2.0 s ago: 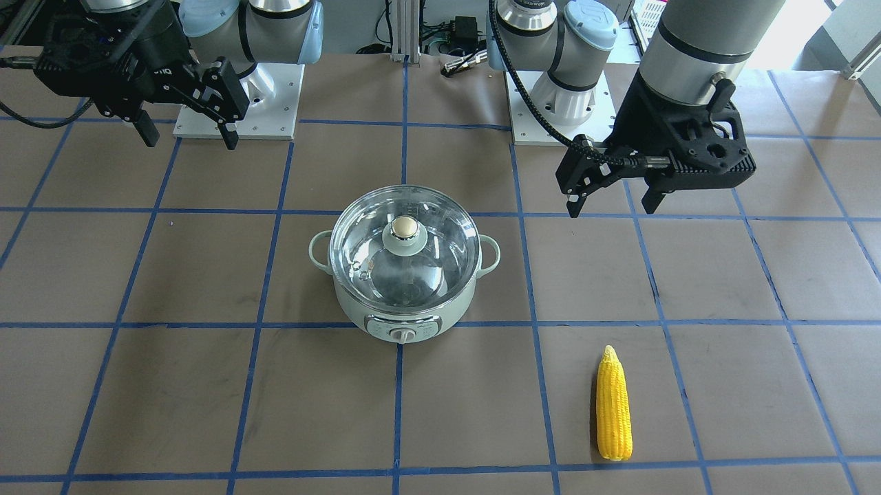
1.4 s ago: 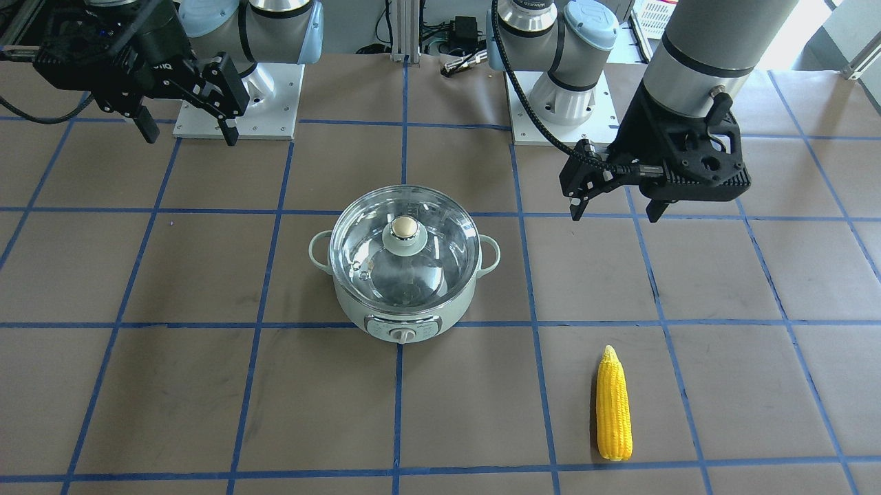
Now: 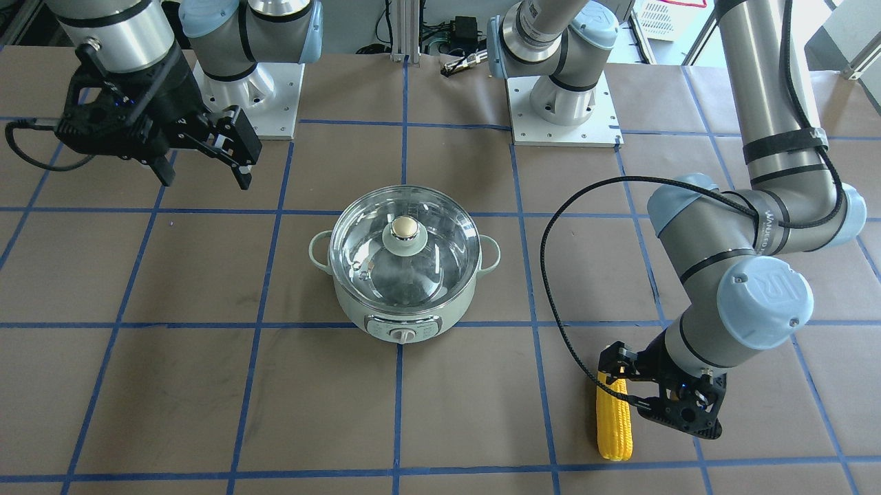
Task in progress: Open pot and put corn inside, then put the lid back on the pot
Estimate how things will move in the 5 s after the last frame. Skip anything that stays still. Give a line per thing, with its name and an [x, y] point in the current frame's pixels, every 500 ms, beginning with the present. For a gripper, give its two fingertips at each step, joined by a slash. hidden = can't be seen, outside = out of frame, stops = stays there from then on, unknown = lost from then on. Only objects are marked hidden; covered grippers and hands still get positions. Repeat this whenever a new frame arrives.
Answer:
glass pot lid: [405, 245] [405, 245] [405, 245] [405, 245] [405, 245] [405, 245] [367, 223] [317, 197] [279, 181] [242, 165] [222, 157]
yellow corn cob: [614, 406] [614, 406] [614, 406] [617, 405] [622, 404] [628, 403] [616, 370] [585, 329] [522, 301] [458, 274] [415, 258]
robot's left gripper: [671, 404]/[613, 385] [673, 410]/[618, 391] [659, 422]/[606, 405] [650, 430]/[599, 418] [644, 430]/[599, 420] [639, 422]/[613, 418] [635, 377]/[609, 378] [549, 312]/[527, 313] [465, 277]/[442, 276] [432, 260]/[411, 258] [416, 256]/[396, 253]
robot's right gripper: [270, 198]/[199, 193] [411, 244]/[349, 238] [426, 251]/[371, 242] [425, 250]/[375, 243] [415, 250]/[387, 246] [415, 248]/[387, 244] [367, 212]/[335, 208] [258, 165]/[224, 162] [236, 153]/[201, 151] [232, 149]/[197, 148] [228, 148]/[193, 146]

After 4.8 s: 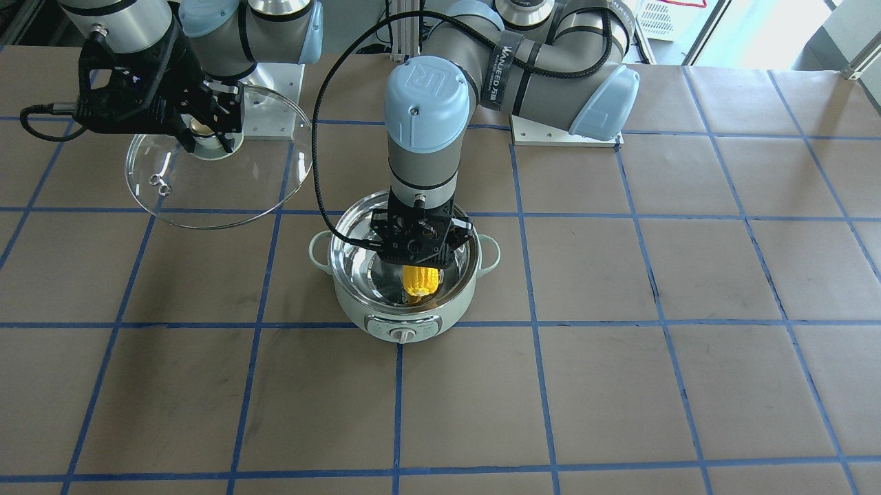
glass pot lid: [219, 155] [227, 161] [236, 167] [253, 175] [336, 208] [403, 236] [404, 240] stops
yellow corn cob: [418, 257] [410, 260] [402, 264] [395, 267] stops
robot's left gripper: [424, 256]/[404, 254] [410, 256]/[388, 253] [433, 255]/[378, 246] [546, 273]/[481, 272] [661, 285]/[593, 291] [687, 243]/[617, 251] [665, 224]/[598, 231] [662, 215]/[595, 221] stops
robot's right gripper: [229, 148]/[194, 147] [228, 147]/[193, 146] [228, 148]/[193, 146] [263, 171]/[229, 170] [394, 223]/[363, 221] [417, 237]/[388, 235] [416, 242]/[388, 240] [416, 249]/[389, 247] [417, 251]/[389, 249] [419, 251]/[388, 249] [422, 224]/[362, 220]

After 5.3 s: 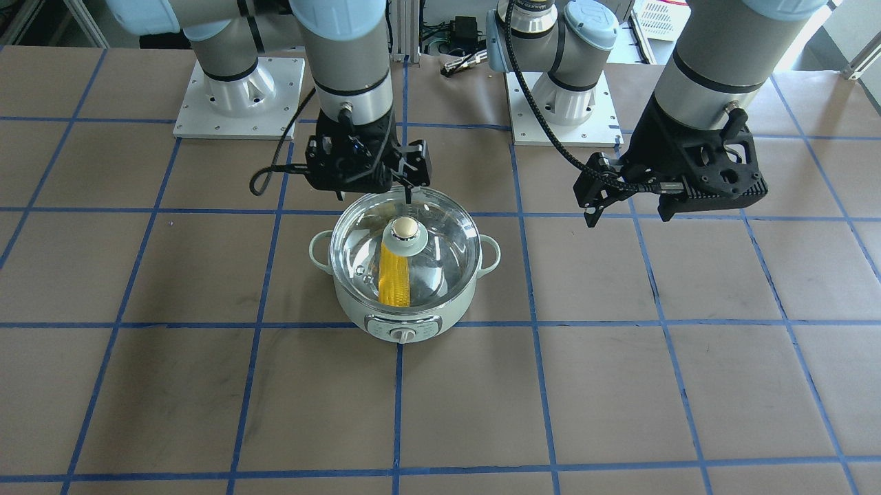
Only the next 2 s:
robot's right gripper: [371, 178]/[307, 171] [240, 127]/[167, 123] [231, 123]/[157, 121] [260, 124]/[188, 120] [261, 129]/[187, 127]

